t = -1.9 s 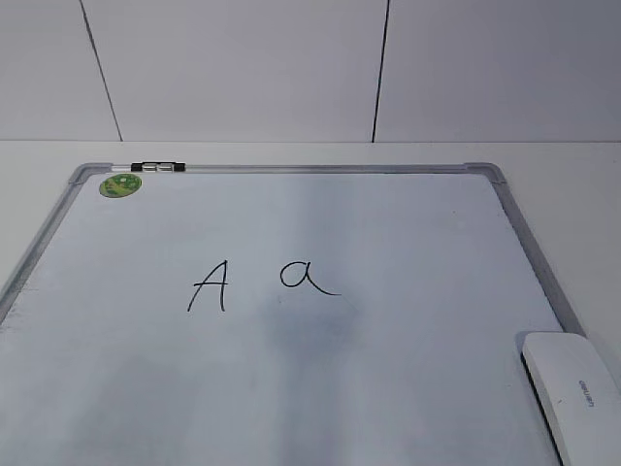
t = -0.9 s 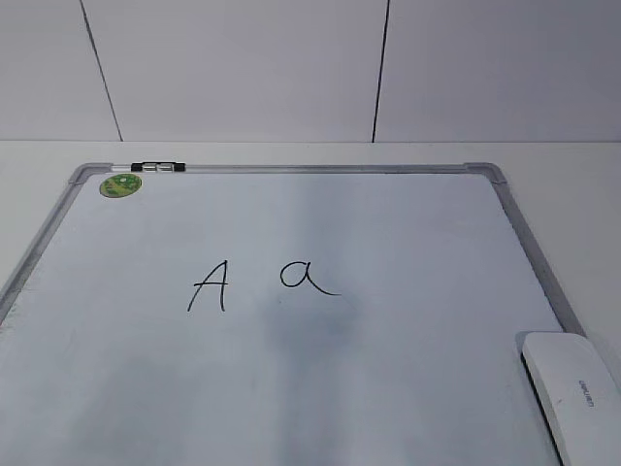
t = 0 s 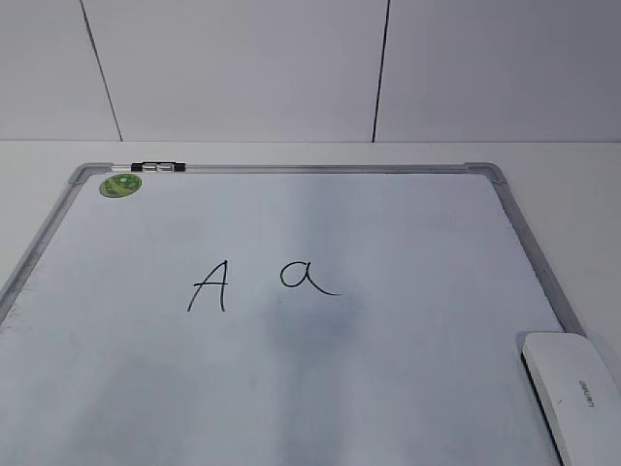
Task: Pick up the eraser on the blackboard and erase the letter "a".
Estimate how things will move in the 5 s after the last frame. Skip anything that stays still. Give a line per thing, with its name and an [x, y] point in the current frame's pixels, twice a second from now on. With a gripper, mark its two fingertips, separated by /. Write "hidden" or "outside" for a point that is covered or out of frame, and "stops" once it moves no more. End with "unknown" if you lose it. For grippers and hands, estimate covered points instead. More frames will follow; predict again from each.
robot's left gripper: outside outside outside outside outside outside outside outside outside outside outside/[7, 203]

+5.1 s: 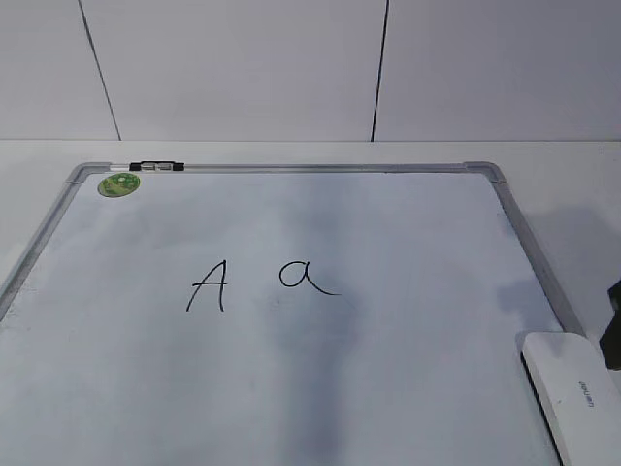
robot's left gripper: outside/[12, 205] outside/[30, 238] outside/[40, 254] [0, 282]/[54, 280] [4, 272]/[57, 271] [3, 290]/[54, 287] [14, 297]/[64, 292] [27, 299]/[51, 297] [25, 300]/[40, 299] stops
robot's right gripper: outside [590, 357]/outside [587, 354]/outside [587, 381]/outside [583, 377]/outside [582, 375]/outside [580, 372]/outside [580, 372]/outside [597, 396]/outside [556, 401]/outside [550, 430]/outside

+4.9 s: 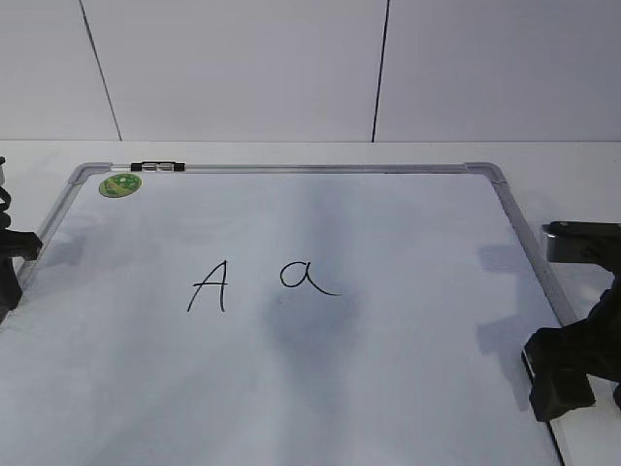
robot's right gripper: [549, 430]/outside [554, 402]/outside [566, 390]/outside [559, 392]/outside [553, 392]/outside [552, 399]/outside [551, 410]/outside stops

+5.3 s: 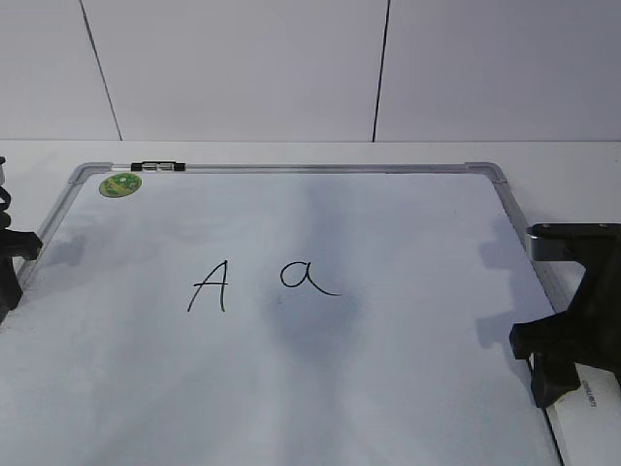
white board eraser: [580, 401] [580, 401] [580, 401] [574, 386] [560, 351] [546, 317] [491, 284] [373, 254] [339, 264] [336, 274] [331, 277]
robot's right gripper: [557, 411]/outside [557, 412]/outside [558, 413]/outside [558, 414]/outside [561, 406]/outside [537, 355]/[601, 350] [443, 269]/[497, 256] [339, 244]/[385, 227] [302, 253]/[345, 237] [303, 270]/[345, 253] [298, 279]/[339, 260]

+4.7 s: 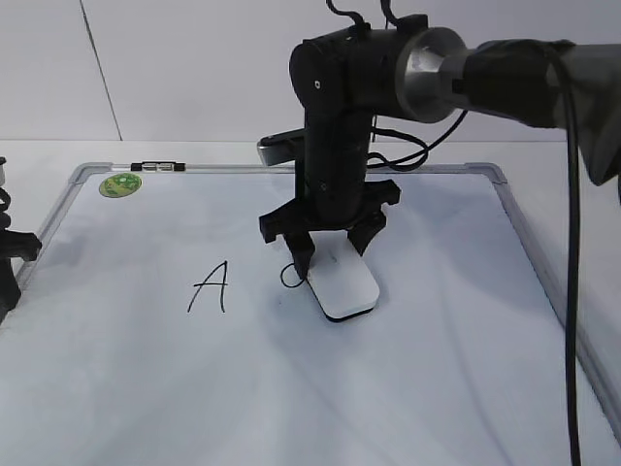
white board eraser: [336, 274] [327, 279] [318, 284] [310, 289] [310, 288] [341, 269] [334, 273] [302, 291] [298, 267] [395, 244] [495, 251]
robot's right gripper: [302, 274]/[344, 256] [291, 283]/[332, 262] [271, 296]/[313, 273] [275, 293]/[315, 269] [280, 289]/[320, 263] [317, 265]/[357, 244] [303, 272]/[344, 252] [263, 298]/[306, 275] [251, 274]/[297, 252] [348, 239]/[394, 226] [467, 239]/[515, 230]

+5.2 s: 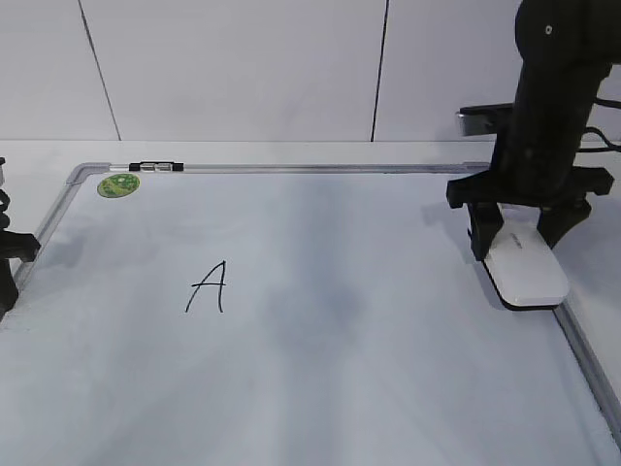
white board eraser: [519, 259] [530, 295] [535, 290] [535, 292] [532, 292] stops
robot's left gripper: [21, 302]/[33, 301] [21, 302]/[33, 301] [21, 302]/[33, 301] [21, 302]/[33, 301] [21, 302]/[33, 301] [21, 302]/[33, 301] [10, 302]/[37, 301] outside/[27, 296] outside/[0, 220] outside outside
robot's right gripper: [484, 255]/[534, 247] [494, 293]/[544, 285] [503, 289]/[554, 280] [502, 292]/[553, 283] [490, 299]/[549, 288] [492, 263]/[553, 253] [510, 227]/[577, 217] [515, 225]/[581, 215] [535, 178]/[605, 170] [578, 84]/outside outside

